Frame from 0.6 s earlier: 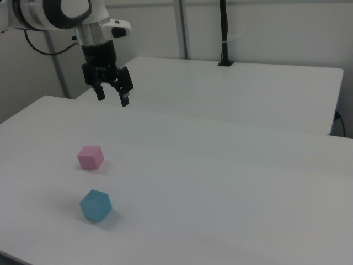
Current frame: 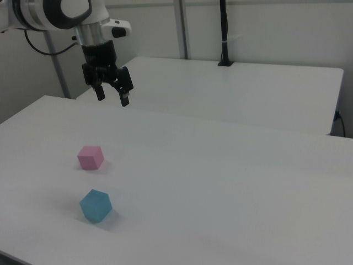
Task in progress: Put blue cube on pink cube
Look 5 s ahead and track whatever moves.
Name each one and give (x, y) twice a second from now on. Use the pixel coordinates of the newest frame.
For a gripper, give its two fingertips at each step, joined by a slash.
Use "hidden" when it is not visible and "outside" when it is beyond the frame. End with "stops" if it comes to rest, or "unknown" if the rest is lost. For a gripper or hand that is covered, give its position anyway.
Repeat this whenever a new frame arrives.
blue cube: (96, 206) (96, 206) (96, 206) (96, 206) (96, 206) (96, 206) (96, 206) (96, 206) (96, 206) (96, 204) (88, 170)
gripper: (126, 105)/(104, 100) (126, 105)/(104, 100) (125, 105)/(104, 100) (100, 117)/(78, 112) (68, 137)/(44, 132) (84, 169)/(62, 162) (97, 191)/(75, 184) (103, 205)/(81, 197) (104, 212)/(84, 204) (103, 210)/(88, 205) (101, 192)/(86, 187)

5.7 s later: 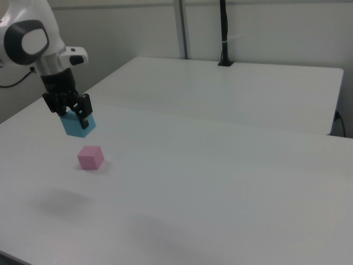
blue cube: (78, 122) (80, 125) (83, 128) (85, 132) (86, 137) (88, 141) stops
gripper: (86, 127)/(70, 125) (91, 118)/(77, 115) (92, 128)/(78, 126) (91, 136)/(78, 135) (96, 140)/(81, 141) (95, 145)/(80, 146) (98, 144)/(76, 145) (95, 132)/(72, 133) (101, 108)/(78, 106) (127, 105)/(105, 101) (126, 106)/(104, 102)

